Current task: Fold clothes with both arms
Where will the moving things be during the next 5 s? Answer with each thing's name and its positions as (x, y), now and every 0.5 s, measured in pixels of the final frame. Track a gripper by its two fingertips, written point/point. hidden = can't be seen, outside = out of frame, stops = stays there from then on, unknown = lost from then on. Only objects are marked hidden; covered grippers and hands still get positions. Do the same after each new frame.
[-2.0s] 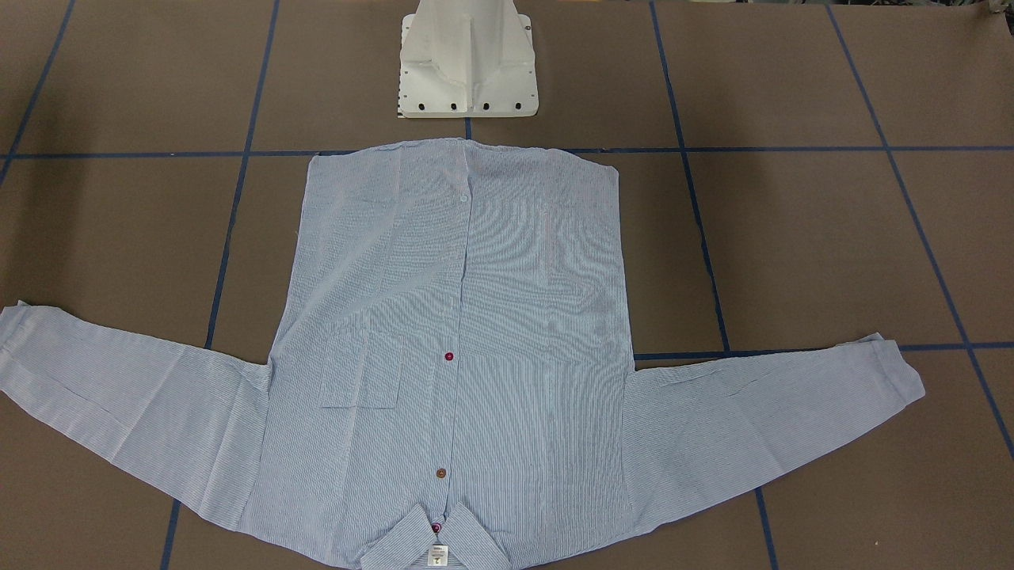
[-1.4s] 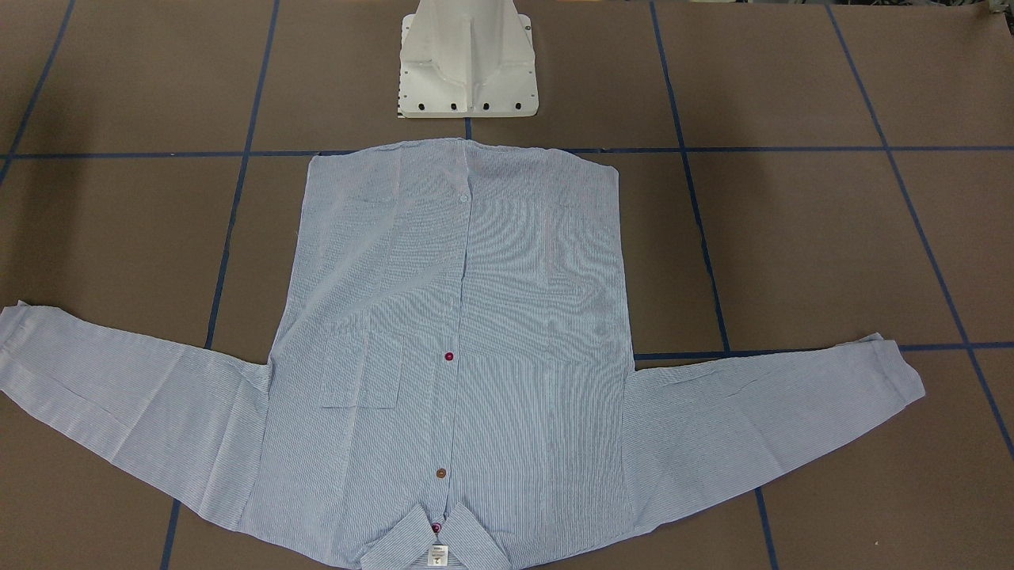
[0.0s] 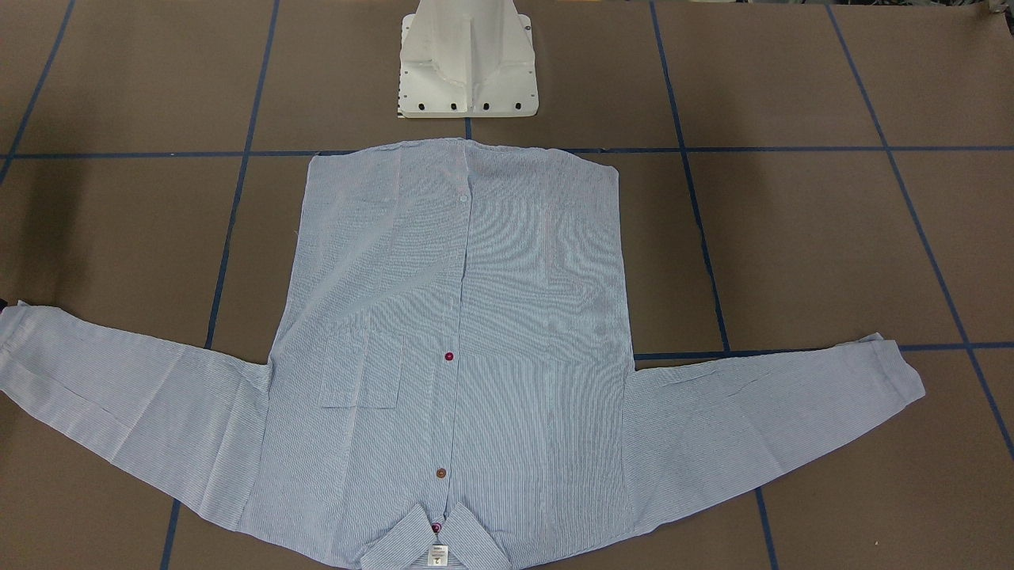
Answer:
light blue striped shirt: (455, 372) (455, 372) (455, 372) (455, 372) (455, 372) (455, 372) (455, 372) (461, 373) (468, 373) (477, 373) (489, 371)
robot's right gripper: (7, 309)/outside (15, 313)/outside (22, 319)/outside (30, 322)/(4, 310) (30, 319)/(3, 307) (27, 318)/(1, 305) (20, 315)/(11, 311) (27, 309)/(26, 309) (115, 336)/(115, 336) (314, 352)/(314, 352) (469, 351)/(469, 351)

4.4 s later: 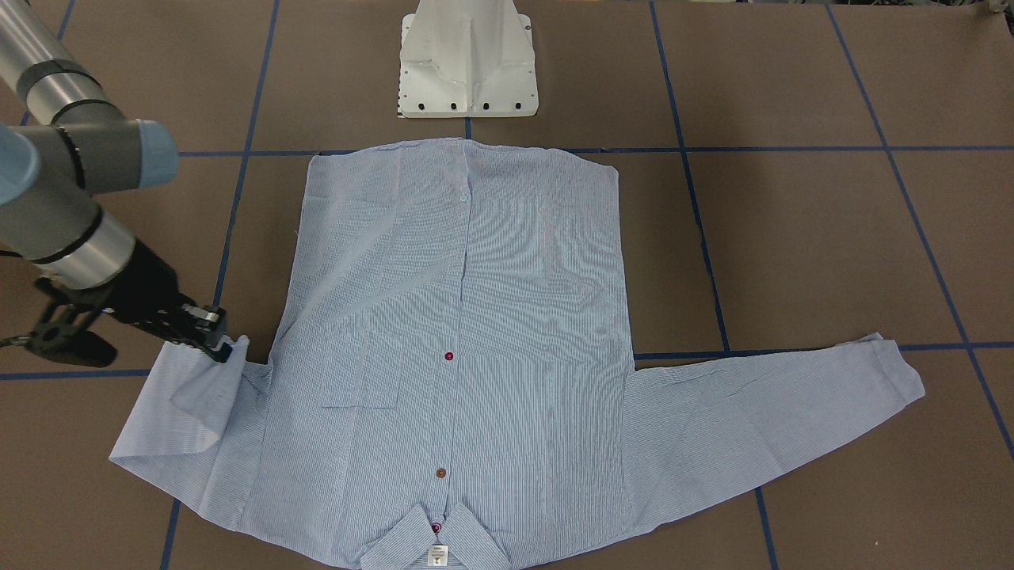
light blue striped shirt: (474, 374) (486, 371) (497, 369) (497, 369) (497, 369) (497, 369) (497, 369) (497, 369) (497, 369) (496, 369) (488, 368)
robot's left gripper: outside outside outside outside outside (964, 314)/(907, 299) (908, 335)/(860, 329) (904, 341)/(863, 336) (891, 347)/(871, 345) (870, 359)/(869, 359) (781, 377)/(779, 377)
robot's right gripper: (264, 355)/(263, 355) (442, 351)/(441, 351) (518, 358)/(517, 358) (528, 368)/(527, 368) (562, 368)/(526, 357) (535, 360)/(479, 339) (422, 361)/(373, 338) (383, 362)/(335, 338) (369, 361)/(322, 336) (354, 351)/(308, 327) (283, 356)/(233, 335)

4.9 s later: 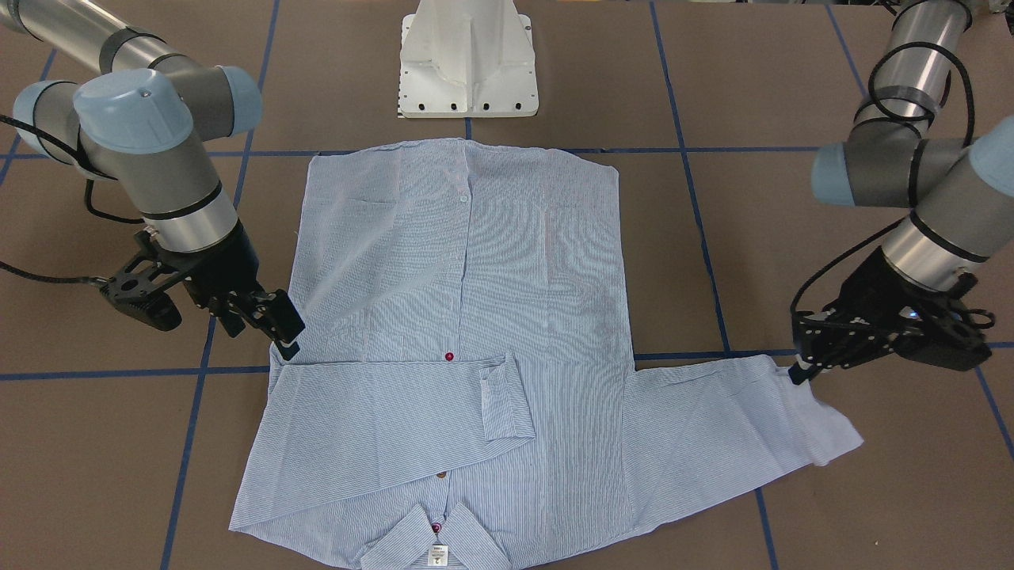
light blue striped shirt: (490, 369) (475, 365) (460, 361) (448, 358) stops
robot's left gripper: (802, 380)/(801, 379) (571, 344)/(570, 343) (424, 342)/(423, 342) (391, 335)/(390, 335) (376, 327)/(330, 321) (455, 247)/(385, 229) (548, 204)/(482, 176) (557, 205)/(491, 177) (555, 203)/(490, 175) (555, 200)/(490, 173) (555, 192)/(489, 163)
robot's right gripper: (296, 354)/(246, 333) (178, 367)/(120, 349) (81, 365)/(19, 349) (70, 364)/(8, 349) (72, 361)/(11, 345) (128, 315)/(79, 295) (264, 233)/(235, 207) (323, 190)/(302, 163) (331, 178)/(313, 152) stops

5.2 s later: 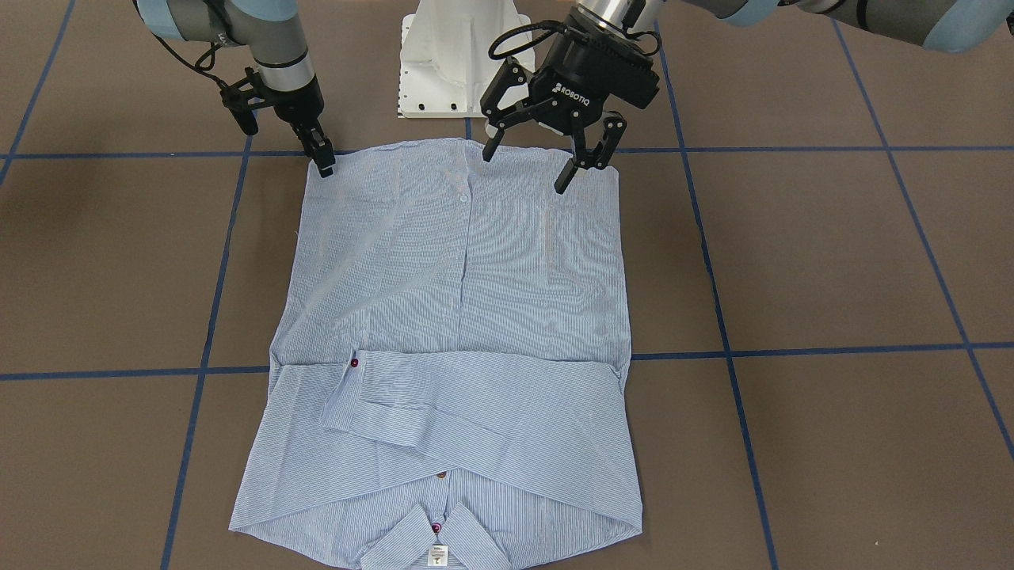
light blue striped shirt: (448, 358) (448, 358) (448, 358) (448, 358) (448, 358) (448, 358) (448, 358) (443, 354) (436, 350) stops
robot's left gripper: (555, 190)/(489, 160) (555, 190)/(489, 160) (555, 188)/(489, 158) (555, 188)/(489, 158) (559, 190)/(493, 161) (558, 189)/(493, 160) (559, 187)/(493, 158) (573, 185)/(509, 158) (611, 168)/(556, 153) (596, 138)/(553, 136) (596, 146)/(559, 149)
robot's right gripper: (328, 175)/(313, 155) (322, 167)/(321, 165) (311, 158)/(311, 158) (312, 155)/(312, 155) (326, 164)/(315, 149) (325, 167)/(313, 150) (320, 161)/(319, 159) (319, 155)/(319, 155) (293, 139)/(293, 139) stops

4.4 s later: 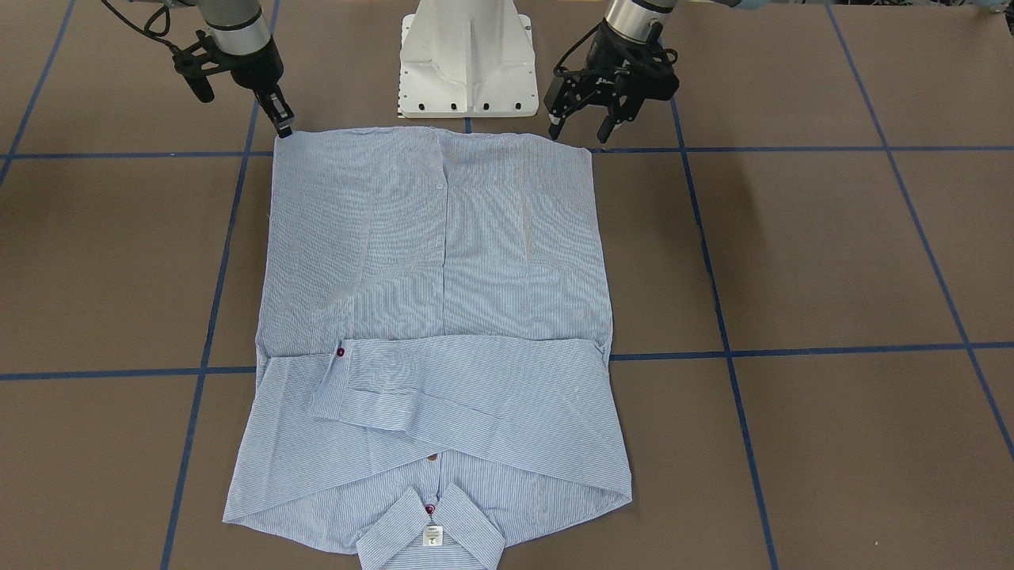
light blue striped shirt: (431, 347) (431, 347) (431, 347) (431, 347) (431, 347) (431, 347) (431, 346) (431, 344) (433, 336) (436, 323) (435, 336)
robot's left gripper: (599, 143)/(554, 139) (596, 143)/(557, 146) (597, 152)/(564, 155) (594, 156)/(567, 159) (592, 153)/(568, 156) (591, 151)/(569, 154) (590, 152)/(572, 155) (583, 154)/(583, 154) (575, 118)/(575, 118) (566, 84)/(566, 84) (578, 136)/(577, 136)
robot's right gripper: (287, 135)/(286, 135) (286, 136)/(286, 136) (286, 136)/(286, 136) (285, 137)/(285, 136) (285, 137)/(285, 136) (285, 137)/(285, 136) (285, 137)/(285, 136) (285, 137)/(285, 136) (286, 134)/(286, 134) (277, 130)/(277, 130) (247, 162)/(247, 162)

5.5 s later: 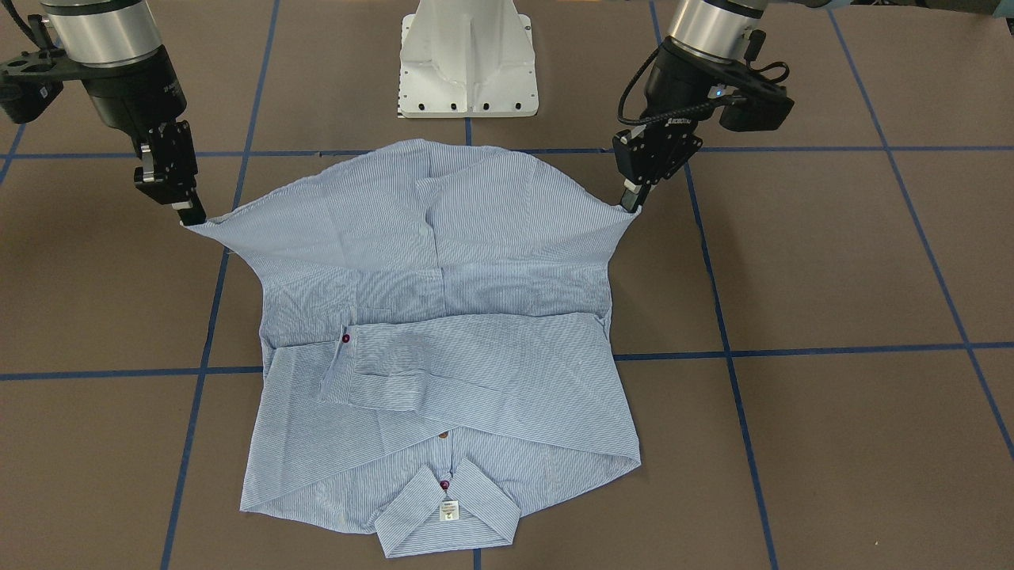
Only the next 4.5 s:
light blue striped shirt: (434, 348) (436, 374) (438, 400) (441, 409) (443, 411) stops
robot's left gripper: (630, 210)/(630, 210) (642, 275)/(641, 275) (638, 378)/(637, 378) (628, 448)/(628, 449) (645, 460)/(645, 460) (685, 466)/(653, 478) (706, 421)/(655, 433) (710, 398)/(660, 406) stops
robot's right gripper: (198, 223)/(198, 222) (187, 316)/(187, 316) (215, 413)/(215, 412) (240, 449)/(240, 448) (262, 451)/(262, 451) (246, 478)/(247, 462) (259, 437)/(261, 400) (287, 332)/(280, 298) (291, 316)/(279, 280) (276, 326)/(268, 297)

